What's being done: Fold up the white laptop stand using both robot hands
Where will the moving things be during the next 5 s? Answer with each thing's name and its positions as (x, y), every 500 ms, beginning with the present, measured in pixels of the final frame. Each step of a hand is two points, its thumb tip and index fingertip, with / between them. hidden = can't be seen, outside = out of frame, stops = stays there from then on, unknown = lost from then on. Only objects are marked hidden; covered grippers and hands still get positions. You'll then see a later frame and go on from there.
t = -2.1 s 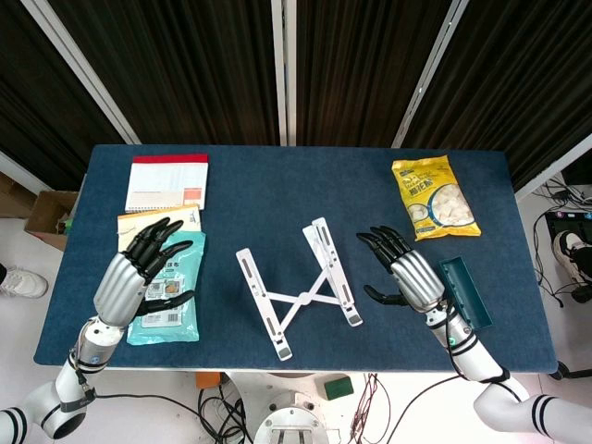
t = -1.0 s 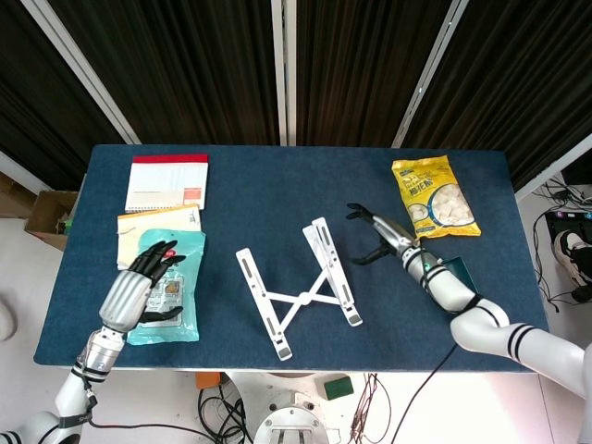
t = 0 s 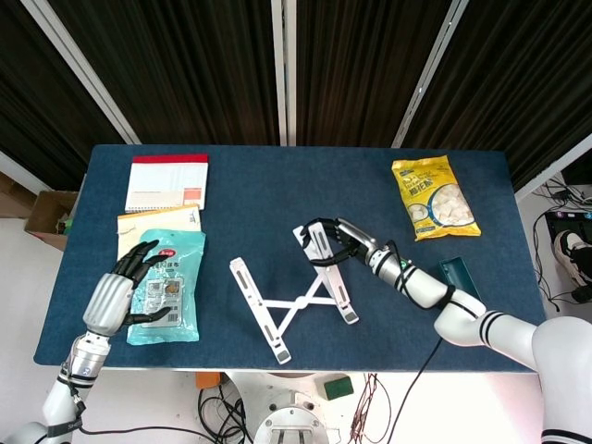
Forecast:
white folding laptop stand: (296, 292) (296, 295) (297, 297) (297, 295) (301, 291) (312, 285) (312, 292) stops
left robot hand: (171, 308)/(169, 255) (167, 311)/(165, 258) (163, 314)/(160, 261) (158, 315)/(154, 262) (155, 315)/(149, 263) (162, 319)/(159, 266) (188, 337)/(202, 284) (219, 327)/(254, 288) (252, 321)/(288, 280) (263, 317)/(294, 276) (247, 301)/(266, 257)
right robot hand: (310, 262)/(303, 245) (334, 285)/(323, 266) (344, 301)/(333, 282) (343, 297)/(334, 283) (347, 286)/(340, 275) (359, 285)/(351, 270) (361, 304)/(348, 290) (366, 311)/(352, 289) (372, 307)/(355, 274) (370, 301)/(352, 267) (369, 305)/(350, 271)

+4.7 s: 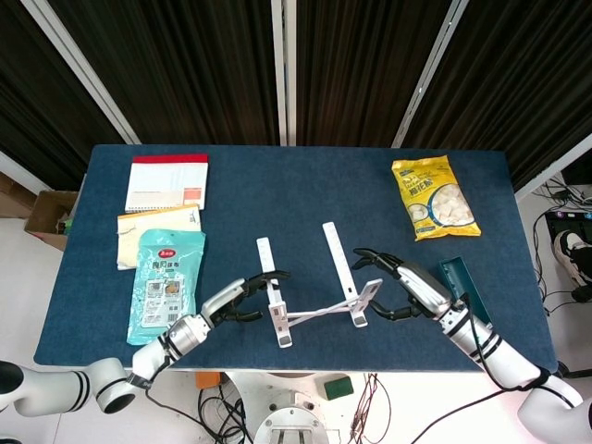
white folding laptop stand: (315, 290) (315, 290) (315, 290) (315, 293) (315, 293) (314, 288) (311, 285) (311, 284) (311, 284) (311, 284) (301, 282)
left robot hand: (262, 314)/(289, 275) (237, 291)/(252, 245) (252, 336)/(283, 299) (263, 358)/(288, 314) (258, 341)/(274, 287) (234, 318)/(244, 261) (207, 300)/(216, 245) (227, 291)/(246, 241) (251, 284)/(277, 239) (253, 279)/(275, 233) (250, 279)/(274, 233)
right robot hand: (369, 302)/(352, 268) (368, 307)/(350, 273) (369, 305)/(351, 271) (371, 305)/(353, 272) (376, 308)/(360, 274) (351, 281)/(342, 244) (362, 249)/(363, 199) (380, 267)/(375, 232) (387, 290)/(375, 271) (367, 291)/(355, 274) (346, 292)/(334, 276)

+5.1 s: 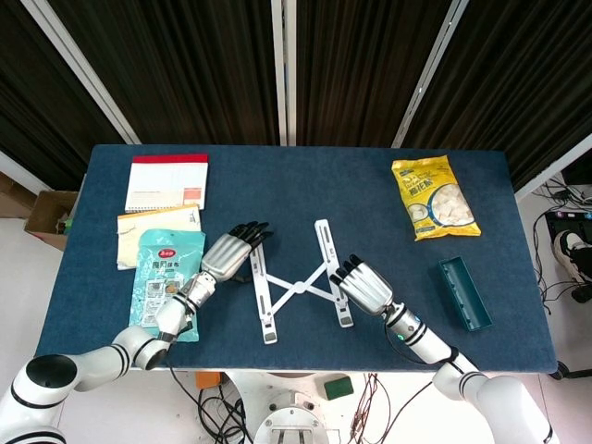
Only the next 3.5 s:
white folding laptop stand: (299, 282) (292, 278) (286, 278) (279, 281) (279, 281) (278, 281) (283, 281) (287, 281)
left robot hand: (250, 279)/(274, 233) (258, 280)/(279, 234) (249, 276)/(268, 226) (196, 261)/(199, 205) (184, 265)/(183, 208) (179, 263)/(175, 205) (172, 261)/(166, 203) (127, 260)/(121, 202)
right robot hand: (342, 292)/(330, 277) (322, 295)/(310, 280) (307, 299)/(294, 286) (280, 306)/(258, 297) (283, 301)/(249, 290) (285, 300)/(246, 289) (283, 298)/(253, 286) (290, 282)/(263, 264)

